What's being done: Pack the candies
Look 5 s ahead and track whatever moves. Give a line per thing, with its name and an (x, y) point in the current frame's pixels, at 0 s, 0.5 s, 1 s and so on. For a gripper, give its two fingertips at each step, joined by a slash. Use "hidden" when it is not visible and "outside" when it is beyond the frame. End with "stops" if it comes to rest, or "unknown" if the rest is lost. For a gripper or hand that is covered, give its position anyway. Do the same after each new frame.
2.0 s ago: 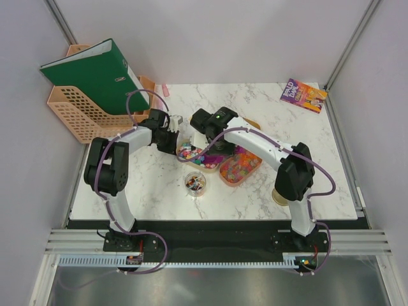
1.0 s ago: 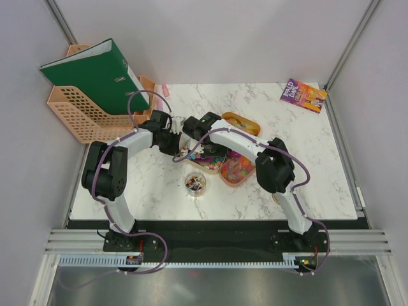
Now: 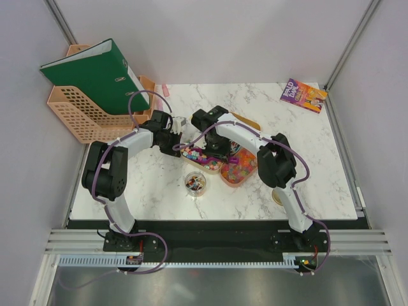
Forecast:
purple plastic scoop: (214, 156) (214, 156) (215, 157) (219, 157) (221, 156) (221, 147) (228, 165) (219, 170) (219, 167) (221, 164) (217, 154)
robot's left gripper: (180, 155)/(180, 155) (180, 154)/(180, 154) (176, 153)/(182, 155) (173, 150)/(179, 152) (169, 149)/(176, 151) (156, 137)/(171, 142) (157, 136)/(172, 140) (155, 135)/(170, 140) (155, 136)/(170, 141) (156, 134)/(171, 139) (167, 142)/(180, 145)
robot's right gripper: (227, 162)/(228, 158) (227, 163)/(228, 159) (226, 163)/(228, 159) (232, 164)/(233, 160) (233, 164)/(234, 160) (236, 153)/(238, 148) (250, 166)/(250, 160) (244, 165)/(243, 160) (241, 159)/(239, 154) (240, 153)/(237, 148) (237, 149)/(235, 143)

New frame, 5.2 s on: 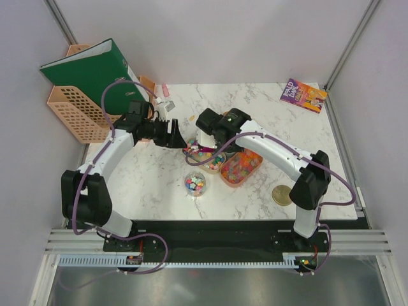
purple plastic scoop: (213, 149) (213, 149) (214, 149) (215, 149) (215, 150) (216, 150) (229, 143) (262, 131) (284, 132) (288, 136) (288, 135)
beige tray of multicolored candies: (204, 156) (204, 156) (204, 156) (204, 156) (204, 156) (204, 156) (204, 156) (204, 156) (204, 156) (200, 154) (194, 152)
salmon tray of gummy candies: (241, 166) (241, 166) (241, 166) (241, 166) (241, 166) (241, 166) (241, 166) (241, 166) (241, 166) (243, 163) (248, 156)
robot's left gripper: (176, 144)/(186, 146) (186, 146)/(192, 146) (194, 146)/(194, 146) (195, 150)/(195, 150) (195, 150)/(195, 150) (195, 150)/(195, 150) (195, 150)/(196, 149) (215, 155)/(215, 155) (238, 184)/(238, 184) (235, 184)/(235, 184) (223, 167)/(223, 167)
robot's right gripper: (242, 147)/(242, 141) (236, 150)/(236, 144) (237, 154)/(237, 148) (241, 166)/(247, 141) (231, 162)/(235, 142) (228, 157)/(229, 147) (232, 154)/(232, 148) (276, 134)/(279, 129) (295, 139)/(299, 135) (296, 144)/(300, 140) (294, 146)/(298, 141)

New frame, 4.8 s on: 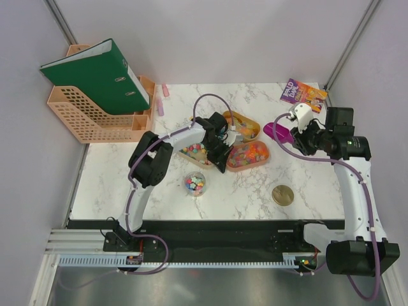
purple plastic scoop: (287, 136) (291, 134) (283, 134) (278, 135) (271, 142) (264, 145) (264, 148) (263, 151) (263, 151) (264, 143) (239, 160)
robot's left gripper: (224, 172)/(224, 172) (224, 165)/(224, 165) (223, 163)/(223, 163) (223, 163)/(223, 163) (223, 163)/(223, 163) (223, 163)/(223, 163) (223, 163)/(223, 163) (220, 162)/(222, 163) (215, 155)/(219, 158) (193, 127)/(200, 132) (161, 135)/(180, 143)
robot's right gripper: (294, 144)/(298, 139) (300, 136)/(301, 130) (285, 135)/(283, 130) (286, 134)/(283, 128) (280, 138)/(278, 134) (273, 141)/(271, 137) (273, 150)/(271, 146) (273, 153)/(271, 149) (275, 154)/(274, 149) (276, 145)/(276, 139) (253, 156)/(251, 150)

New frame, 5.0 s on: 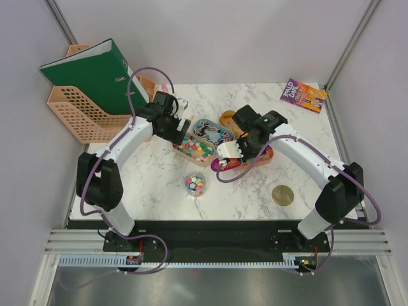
purple plastic scoop: (240, 160) (227, 165) (221, 164) (219, 160) (219, 159) (254, 138) (312, 132) (298, 132) (294, 133) stops
clear candy jar: (195, 184) (195, 184) (195, 184) (195, 184) (195, 184) (195, 184) (195, 184) (195, 184) (195, 184) (202, 183) (216, 180)
robot's left gripper: (162, 133)/(181, 142) (152, 140)/(172, 148) (147, 140)/(167, 147) (144, 141)/(165, 148) (142, 139)/(164, 146) (141, 139)/(162, 145) (153, 140)/(172, 146) (158, 150)/(174, 157) (170, 176)/(170, 176) (185, 189)/(185, 189) (206, 179)/(206, 181)
robot's right gripper: (254, 155)/(252, 150) (241, 160)/(238, 155) (234, 156)/(231, 151) (229, 153)/(225, 148) (228, 151)/(224, 147) (261, 138)/(260, 132) (318, 143)/(322, 141) (297, 142)/(306, 139) (292, 161)/(304, 148) (296, 183)/(303, 165) (298, 192)/(299, 171)

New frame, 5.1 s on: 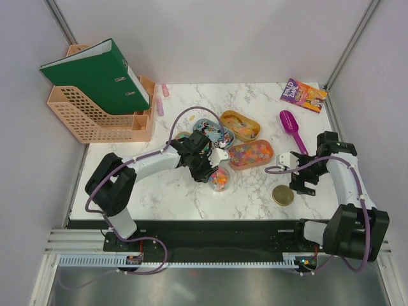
gold jar lid: (282, 195) (282, 195) (282, 195) (282, 195) (282, 194) hidden (219, 175) stops
robot's left gripper: (205, 176)/(207, 181) (192, 178)/(202, 192) (190, 176)/(203, 188) (189, 177)/(202, 189) (189, 176)/(201, 187) (171, 154)/(186, 165) (159, 157)/(175, 168) (159, 157)/(175, 168) (160, 158)/(176, 170) (161, 159)/(176, 169) (170, 165)/(170, 165)
robot's right gripper: (297, 192)/(297, 171) (294, 205)/(287, 184) (290, 205)/(281, 185) (286, 203)/(276, 183) (286, 201)/(277, 183) (263, 171)/(253, 152) (227, 182)/(214, 166) (226, 182)/(214, 167) (225, 182)/(214, 167) (229, 185)/(216, 167) (221, 177)/(220, 175)

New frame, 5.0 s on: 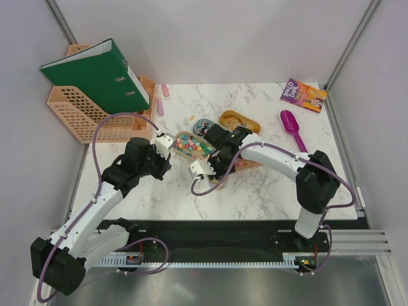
clear candy jar: (219, 179) (219, 179) (219, 178) (218, 178) (218, 178) (233, 175) (239, 171) (238, 171) (238, 171) (239, 172) (252, 177)
gold jar lid: (218, 175) (218, 175) (218, 175) (218, 175) (218, 175) (234, 172) (239, 169) (238, 169) (238, 169) (239, 169) (252, 173)
robot's left gripper: (170, 165)/(170, 165) (172, 167)/(172, 167) (174, 167)/(178, 171) (192, 177)/(195, 182) (206, 181)/(207, 182) (224, 189)/(224, 193) (228, 183)/(233, 195) (210, 179)/(222, 194) (208, 176)/(220, 191) (228, 172)/(236, 189) (244, 172)/(250, 192)
robot's right gripper: (221, 177)/(220, 175) (222, 178)/(221, 177) (219, 177)/(219, 176) (245, 118)/(246, 117) (268, 125)/(285, 110) (285, 123)/(304, 113) (285, 139)/(301, 127) (280, 141)/(294, 130) (281, 136)/(296, 125) (283, 153)/(295, 138) (286, 170)/(290, 154)

